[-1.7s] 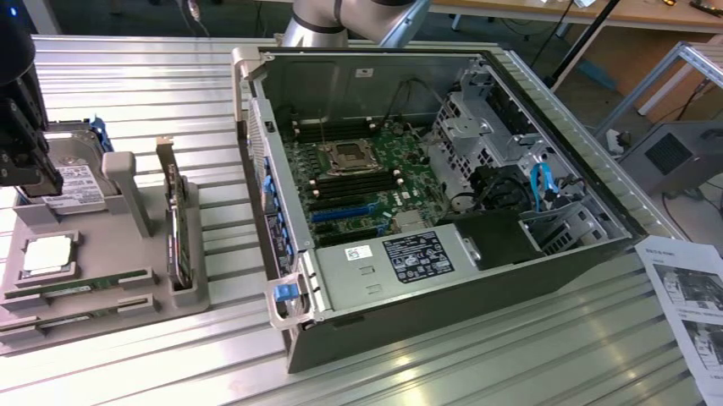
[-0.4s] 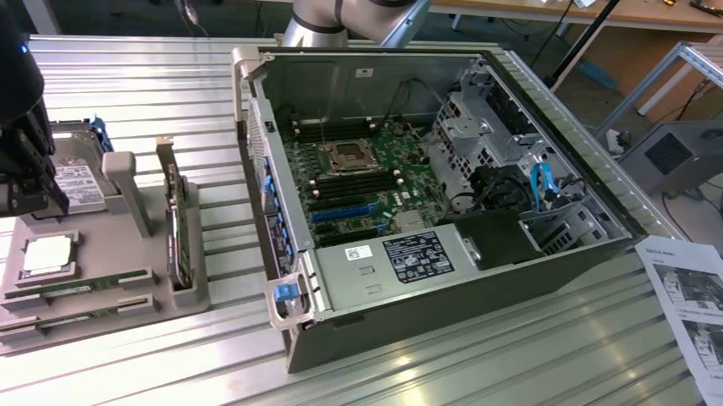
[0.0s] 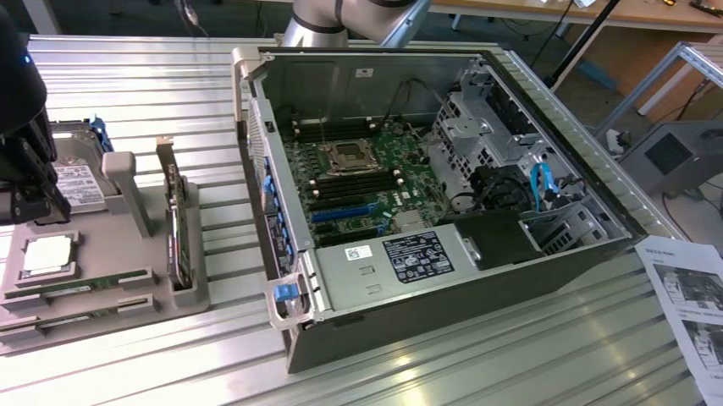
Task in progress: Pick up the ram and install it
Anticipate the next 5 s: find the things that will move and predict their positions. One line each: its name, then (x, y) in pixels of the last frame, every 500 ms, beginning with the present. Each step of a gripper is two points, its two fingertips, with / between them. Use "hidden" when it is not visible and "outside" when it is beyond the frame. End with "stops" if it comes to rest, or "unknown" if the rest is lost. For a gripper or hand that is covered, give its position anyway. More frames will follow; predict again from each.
black two-finger gripper: (35, 229)/(40, 219) (38, 238)/(43, 228) (42, 246)/(46, 236) (45, 254)/(49, 244) (47, 258)/(51, 248) (49, 262)/(52, 251) (49, 262)/(52, 251) (49, 263)/(52, 251) (49, 265)/(52, 250) stops

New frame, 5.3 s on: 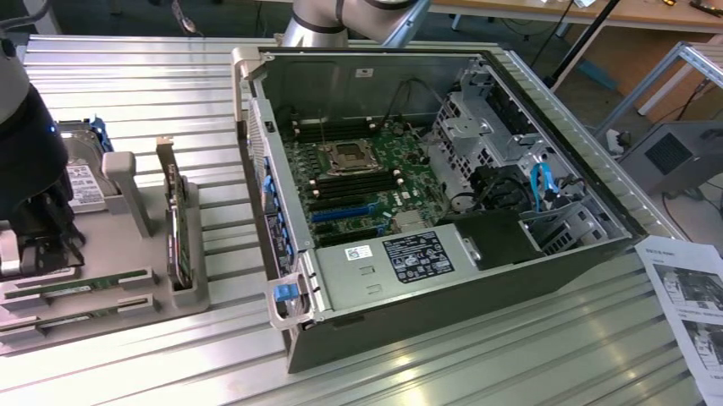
black two-finger gripper: (52, 272)/(55, 255) (55, 280)/(58, 263) (58, 289)/(60, 272) (61, 297)/(63, 280) (64, 305)/(66, 288) (67, 312)/(70, 295) (70, 316)/(72, 299) (72, 320)/(74, 302) (74, 323)/(75, 305) (75, 326)/(77, 308) (77, 328)/(78, 310)

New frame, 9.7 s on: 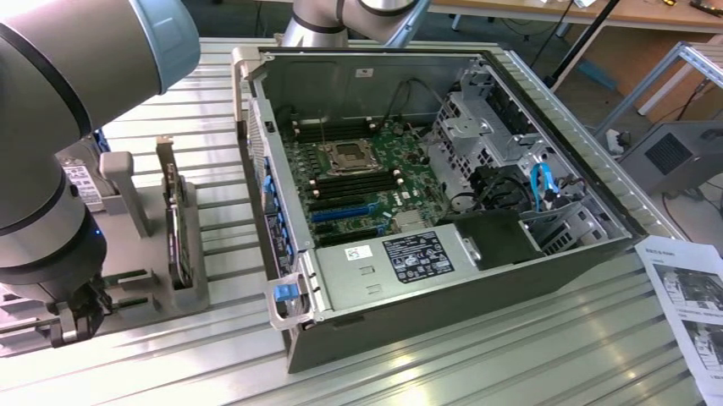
green RAM stick: (72, 318) (72, 318) (72, 317) (70, 314) (68, 311) (65, 307) (63, 303) (60, 299) (57, 296) (53, 292) (49, 288)
black two-finger gripper: (78, 319)/(78, 314) (78, 319)/(78, 314) (77, 318)/(77, 312) (75, 315)/(75, 310) (72, 312)/(72, 306) (69, 308)/(69, 302) (66, 304)/(66, 298) (63, 300)/(63, 295) (60, 297)/(60, 291) (55, 293)/(56, 288) (52, 289)/(53, 284)

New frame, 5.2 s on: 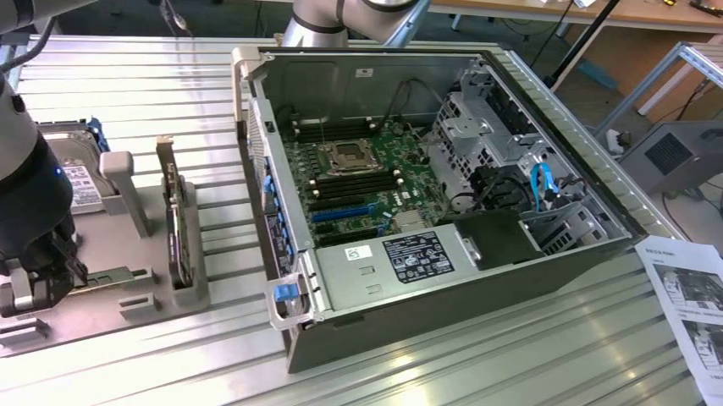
green RAM stick: (47, 286) (44, 282) (40, 278) (37, 273) (33, 268) (29, 264) (24, 259) (20, 254) (16, 249) (13, 244) (8, 239)
black two-finger gripper: (50, 288)/(51, 282) (45, 283)/(47, 278) (41, 279)/(43, 273) (38, 274)/(39, 268) (34, 268)/(35, 263) (30, 264)/(31, 258) (25, 259)/(27, 253) (21, 254)/(22, 249) (17, 249)/(18, 244) (13, 244)/(14, 238) (8, 238)/(9, 232)

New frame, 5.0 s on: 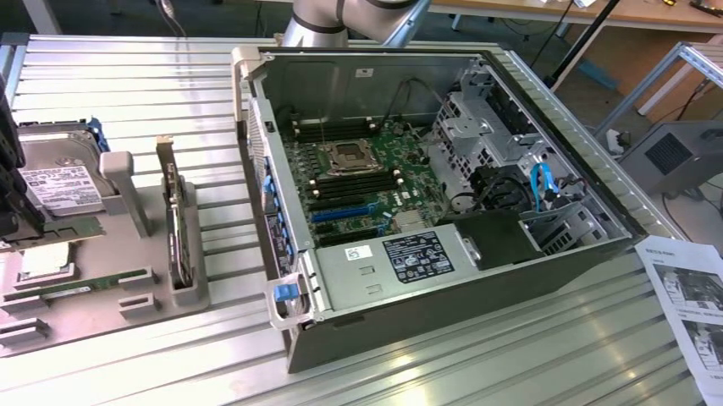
green RAM stick: (8, 239) (6, 235) (9, 233) (16, 231) (32, 230) (48, 228) (63, 226) (79, 225) (85, 224) stops
black two-finger gripper: (8, 238)/(9, 232) (6, 234)/(7, 228) (10, 231)/(11, 226) (18, 230)/(19, 224) (35, 228)/(36, 223) (53, 226)/(54, 221) (70, 224)/(71, 219) (87, 223)/(88, 217) (93, 221)/(94, 216) stops

